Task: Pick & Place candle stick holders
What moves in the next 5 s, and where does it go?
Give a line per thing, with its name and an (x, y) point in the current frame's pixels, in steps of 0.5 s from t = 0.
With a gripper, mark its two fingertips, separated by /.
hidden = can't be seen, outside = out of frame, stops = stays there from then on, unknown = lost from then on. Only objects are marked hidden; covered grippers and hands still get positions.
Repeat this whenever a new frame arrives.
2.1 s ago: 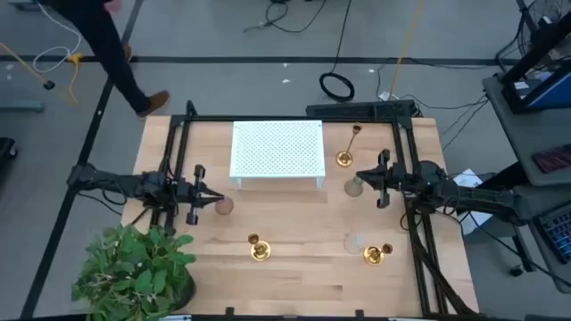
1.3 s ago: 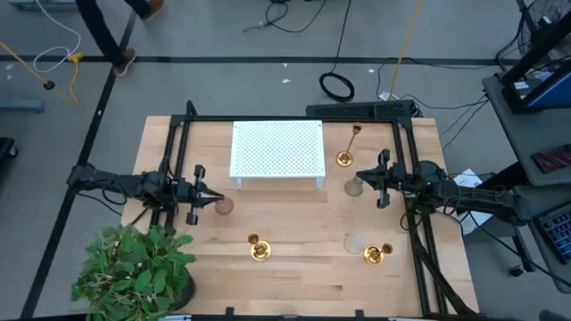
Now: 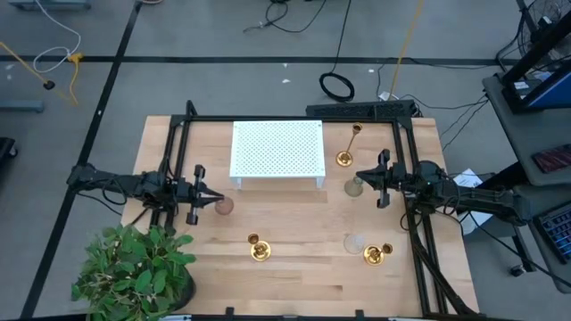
tall gold candlestick holder: (349, 147) (349, 147) (349, 147) (349, 147) (349, 147) (349, 147) (349, 147) (349, 147) (347, 143) (345, 138) (343, 133)
robot's left gripper: (224, 197)/(224, 199) (224, 197)/(224, 199) (224, 197)/(224, 199) (224, 193)/(224, 195) (224, 192)/(224, 194) (222, 184)/(222, 186) (219, 173)/(219, 182) (217, 160)/(220, 172) (221, 155)/(225, 166) stops
robot's right gripper: (355, 176)/(355, 176) (355, 176)/(355, 176) (355, 176)/(355, 176) (355, 176)/(355, 176) (359, 172)/(359, 172) (353, 164)/(356, 156) (351, 153)/(359, 144) (349, 141)/(357, 132) (345, 138)/(350, 132) (346, 135)/(347, 134) (337, 124)/(337, 124)

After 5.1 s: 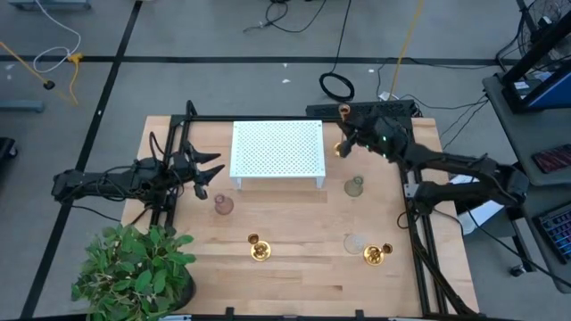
tall gold candlestick holder: (343, 132) (333, 110) (319, 113) (310, 114) (306, 114) stops
robot's left gripper: (222, 155)/(225, 166) (222, 155)/(225, 166) (222, 155)/(225, 165) (222, 155)/(225, 165) (222, 155)/(225, 166) (222, 156)/(225, 166) (224, 161)/(226, 172) (233, 180)/(232, 192) (245, 206)/(242, 217) (257, 230)/(252, 241) (262, 239)/(257, 250)
robot's right gripper: (337, 121)/(337, 121) (330, 99)/(330, 98) (308, 107)/(308, 106) (304, 104)/(304, 104) (302, 104)/(303, 103) (300, 107)/(305, 101) (310, 110)/(316, 100) (323, 133)/(328, 122) (323, 163)/(325, 150) (322, 169)/(324, 156) (322, 169)/(324, 156)

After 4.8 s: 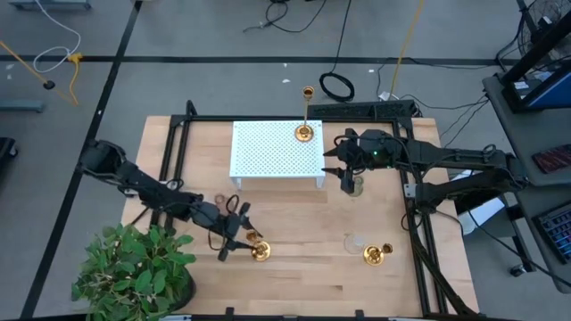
medium gold candlestick holder: (259, 247) (259, 247) (262, 243) (277, 224) (278, 174) (271, 129) (271, 119) stops
robot's left gripper: (262, 238)/(257, 249) (262, 240)/(258, 248) (262, 241)/(261, 243) (278, 218)/(278, 219) (280, 164)/(280, 164) (269, 116)/(269, 117) (269, 110)/(269, 111) (272, 111)/(273, 112) (271, 110)/(272, 113) (269, 110)/(272, 117) (257, 114)/(262, 125)
robot's right gripper: (322, 169)/(324, 156) (322, 169)/(324, 156) (322, 169)/(324, 156) (322, 169)/(324, 156) (323, 169)/(324, 157) (323, 169)/(324, 156) (323, 169)/(324, 156) (323, 169)/(324, 156) (323, 170)/(324, 157) (330, 185)/(329, 172) (353, 210)/(350, 196)

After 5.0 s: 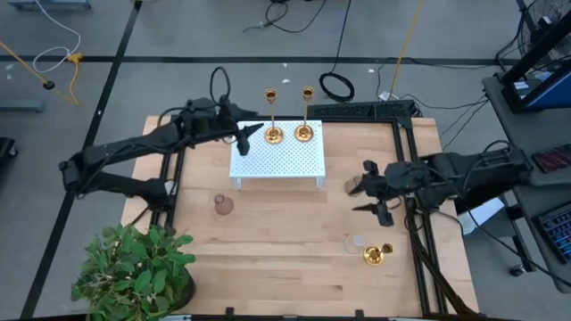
short gold candlestick holder: (377, 254) (377, 254) (377, 254) (377, 254) (378, 254) (380, 256) (379, 256) (364, 228) (339, 188) (314, 175) (313, 175)
robot's left gripper: (257, 114)/(262, 125) (259, 126)/(262, 137) (259, 128)/(263, 140) (260, 125)/(264, 137) (260, 123)/(264, 135) (260, 124)/(264, 136) (262, 127)/(265, 140) (265, 137)/(267, 150) (268, 148)/(269, 162) (289, 166)/(290, 178) (307, 172)/(309, 183)
robot's right gripper: (353, 210)/(350, 196) (374, 235)/(368, 222) (382, 257)/(374, 244) (384, 265)/(375, 254) (382, 267)/(372, 256) (373, 258)/(373, 257) (374, 259)/(374, 259) (359, 233)/(359, 233) (330, 176)/(330, 176) (304, 169)/(304, 169) (304, 169)/(304, 169)

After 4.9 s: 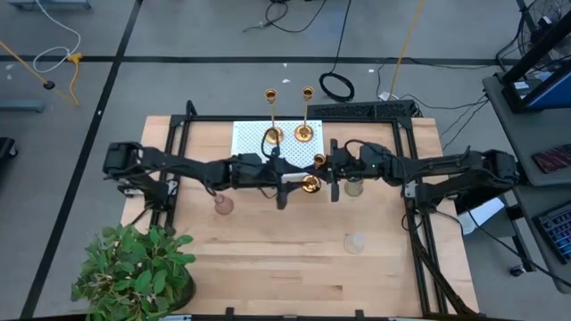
short gold candlestick holder: (313, 175) (314, 175) (313, 176) (312, 176) (311, 175) (291, 165) (266, 152) (238, 137) (238, 127) (241, 125) (244, 125)
robot's left gripper: (305, 171)/(307, 182) (311, 170)/(313, 181) (312, 169)/(313, 180) (315, 173)/(315, 176) (315, 174)/(315, 175) (309, 173)/(309, 174) (274, 153)/(274, 154) (238, 133)/(238, 134) (240, 125)/(240, 125) (248, 122)/(248, 122) (247, 123)/(249, 124)
robot's right gripper: (304, 169)/(304, 169) (304, 169)/(304, 169) (304, 169)/(304, 169) (302, 170)/(302, 170) (302, 172)/(302, 169) (312, 175)/(311, 163) (316, 179)/(315, 165) stops

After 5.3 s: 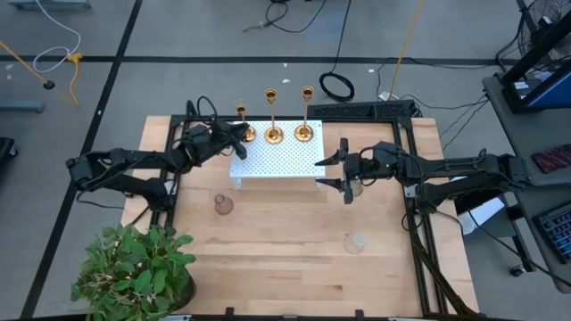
robot's left gripper: (247, 124)/(249, 126) (245, 123)/(251, 130) (241, 139)/(246, 149) (236, 173)/(238, 184) (226, 188)/(228, 199) (217, 188)/(220, 202) (218, 192)/(221, 207) (223, 195)/(226, 209) (226, 200)/(227, 207) (230, 200)/(231, 207) (232, 187)/(233, 194)

